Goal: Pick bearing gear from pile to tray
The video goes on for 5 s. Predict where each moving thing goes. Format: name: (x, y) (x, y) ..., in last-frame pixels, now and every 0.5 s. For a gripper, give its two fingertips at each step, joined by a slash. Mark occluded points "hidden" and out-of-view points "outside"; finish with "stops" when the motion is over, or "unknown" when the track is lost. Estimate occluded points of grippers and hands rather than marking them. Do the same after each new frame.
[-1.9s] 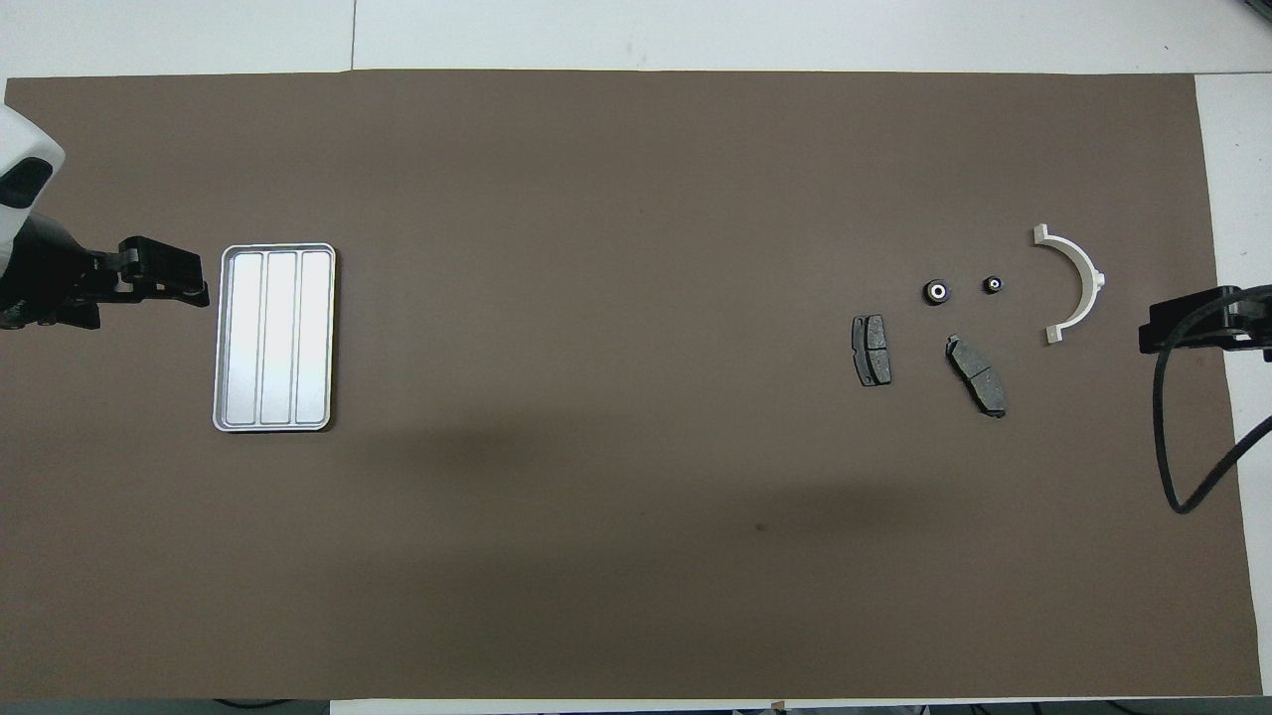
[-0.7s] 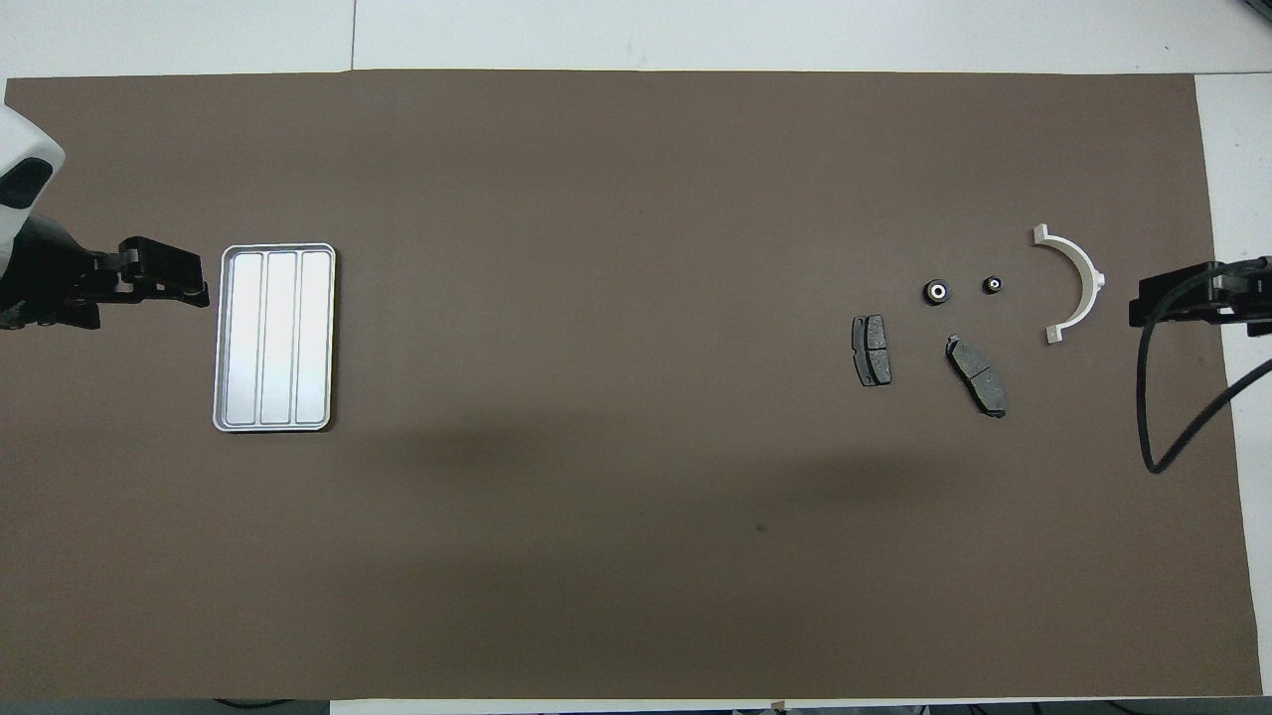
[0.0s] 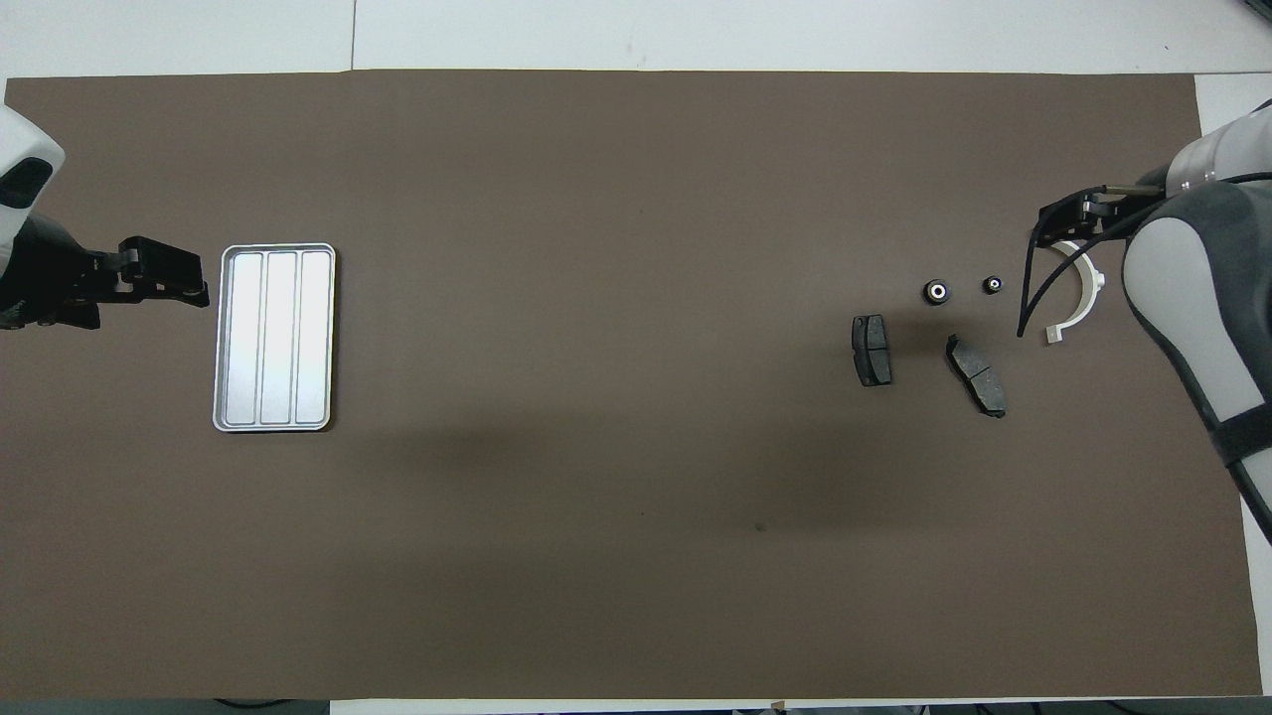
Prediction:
robot's right gripper: (1130, 246)/(1045, 238) (1074, 253)/(998, 247) (1050, 262)/(979, 257) (1033, 267)/(965, 265) (1021, 282)/(960, 280) (1016, 287)/(965, 287) (1002, 286)/(985, 286) (1005, 226)/(986, 227) (820, 221)/(799, 219) (672, 294)/(652, 292) (628, 367)/(610, 366)

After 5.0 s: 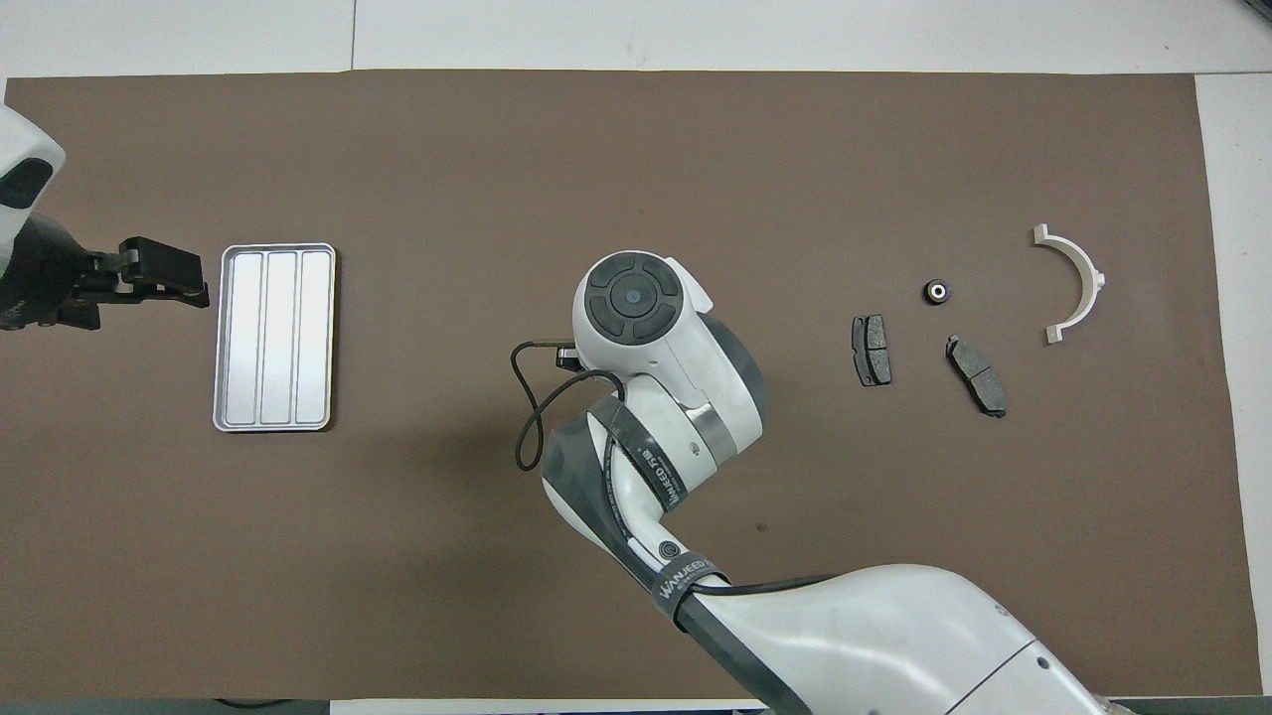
robot's left gripper: (196, 293)/(93, 315) (196, 293)/(93, 315) (198, 294)/(95, 315) (200, 290)/(97, 316) (308, 307)/(209, 334) (493, 308)/(411, 337) (607, 337)/(539, 366) (636, 348)/(573, 380) (638, 360)/(577, 391) (635, 369)/(585, 394) (634, 371)/(589, 393)
robot's right gripper: (627, 369)/(609, 367) (628, 388)/(611, 386) (658, 372)/(613, 367) (917, 234)/(836, 231) (1005, 219)/(928, 221) (993, 244)/(920, 246) (989, 269)/(918, 271) (988, 279)/(919, 283) (978, 283)/(910, 287) (969, 284)/(907, 288) (957, 286)/(913, 289)

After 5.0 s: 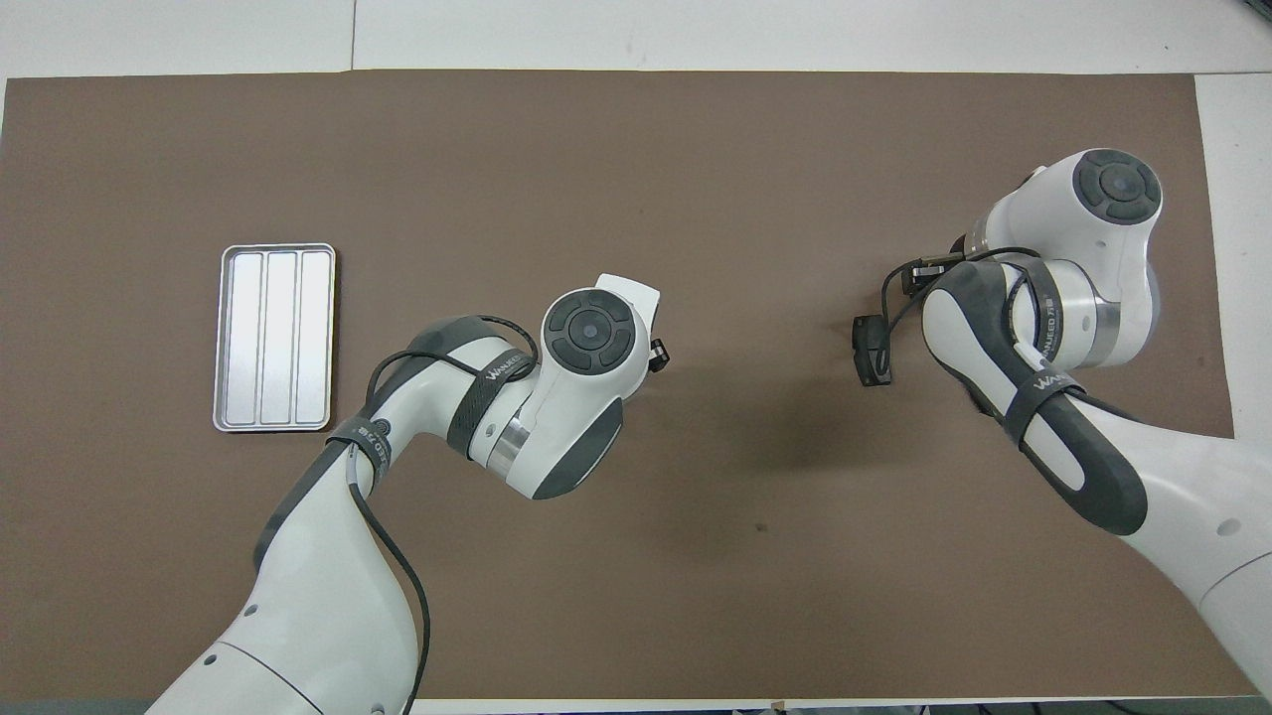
robot's left gripper: (634, 371)/(589, 394) (636, 378)/(597, 397) (636, 377)/(597, 396) (625, 382)/(609, 390) (617, 376)/(601, 384) (513, 324)/(496, 333) (384, 312)/(365, 318) (300, 324)/(281, 327) (297, 352)/(279, 354) (311, 376)/(294, 378) (320, 375)/(283, 379)
robot's right gripper: (956, 286)/(914, 289) (947, 278)/(922, 280) (967, 212)/(937, 214) (923, 214)/(894, 216) (874, 227)/(844, 227) (863, 233)/(834, 231) (719, 304)/(690, 300) (654, 353)/(627, 348) (637, 374)/(612, 370) (654, 379)/(610, 370) (780, 290)/(706, 279)

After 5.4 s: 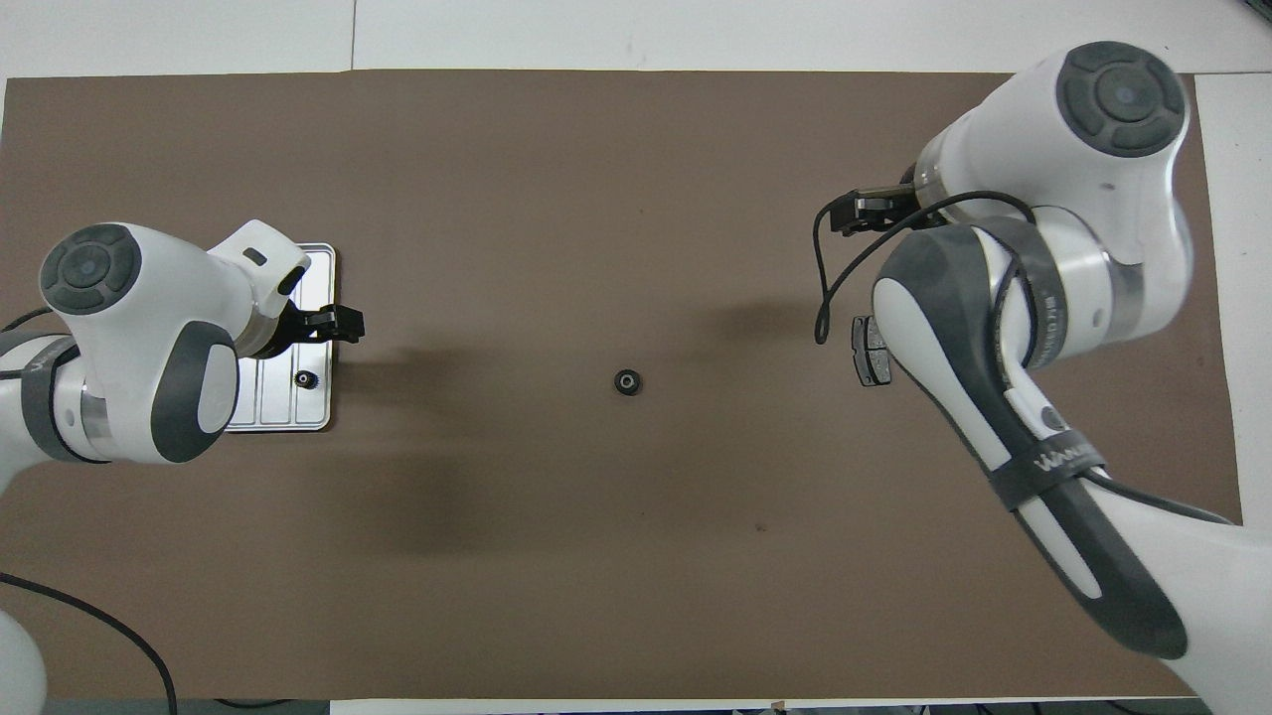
larger black bearing gear: (626, 381) (626, 381) (626, 381) hidden hidden hidden hidden hidden hidden (433, 294) (311, 283)
robot's left gripper: (350, 330)/(278, 342) (492, 315)/(420, 339) (640, 324)/(574, 354) (653, 360)/(592, 392) (656, 371)/(598, 404) (654, 366)/(600, 398) (649, 367)/(601, 396) (637, 372)/(615, 384) (596, 342)/(575, 356) (422, 280)/(397, 292) (305, 276)/(278, 283)
robot's right gripper: (930, 223)/(847, 226) (1140, 239)/(1038, 250) (1208, 295)/(1100, 301) (1254, 304)/(1143, 305) stops

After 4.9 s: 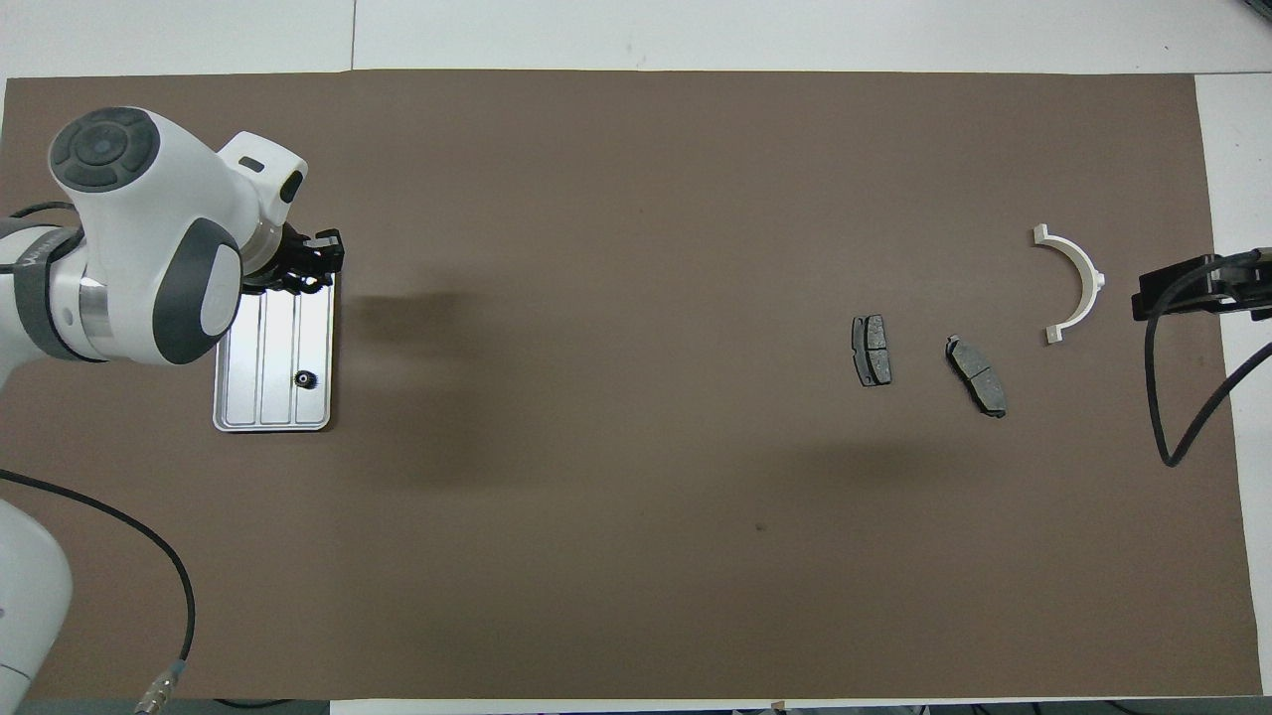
larger black bearing gear: (316, 278) (296, 298) (306, 316) stops
robot's left gripper: (325, 275)/(298, 283) (298, 293)/(272, 298) (315, 310)/(290, 316) (319, 302)/(268, 316) (249, 268)/(168, 291) (175, 317)/(79, 344) (156, 330)/(58, 352) (178, 330)/(81, 349) stops
robot's right gripper: (1253, 307)/(1142, 307) (1252, 307)/(1140, 307) (1251, 307)/(1139, 307) (1250, 307)/(1139, 308) (1250, 307)/(1139, 308) (1251, 304)/(1140, 305) outside/(1161, 297) (1270, 295)/(1159, 293) (1270, 295)/(1158, 293) (1261, 295)/(1151, 295) (1201, 298)/(1093, 301)

